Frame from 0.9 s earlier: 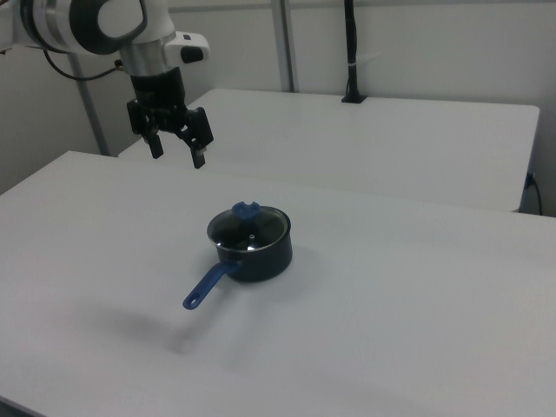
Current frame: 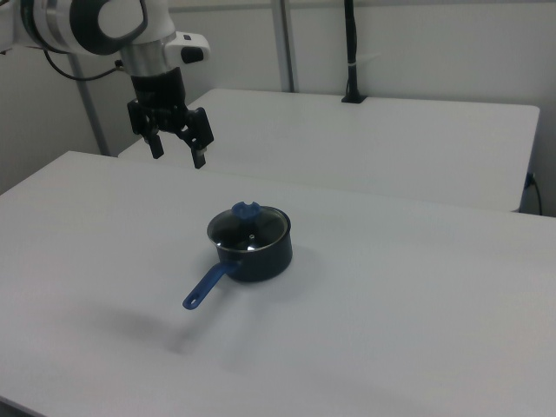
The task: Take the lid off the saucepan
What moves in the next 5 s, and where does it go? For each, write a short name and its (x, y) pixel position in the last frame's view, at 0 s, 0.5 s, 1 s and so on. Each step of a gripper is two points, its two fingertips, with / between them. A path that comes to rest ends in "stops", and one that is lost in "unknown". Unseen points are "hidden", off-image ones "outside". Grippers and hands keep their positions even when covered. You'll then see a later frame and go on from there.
glass lid with blue knob: (248, 228) (249, 227) (250, 227) (251, 227) (249, 224) (221, 238) (177, 262) (153, 282) (167, 291) stops
gripper: (200, 166)/(162, 158) (245, 181)/(207, 177) (267, 207)/(231, 206) (268, 215)/(236, 214) (261, 215)/(237, 214) (228, 201)/(203, 200) (153, 242)/(125, 243) (172, 273)/(148, 273) (177, 244)/(145, 244) (171, 177)/(141, 172) (214, 167)/(180, 160)

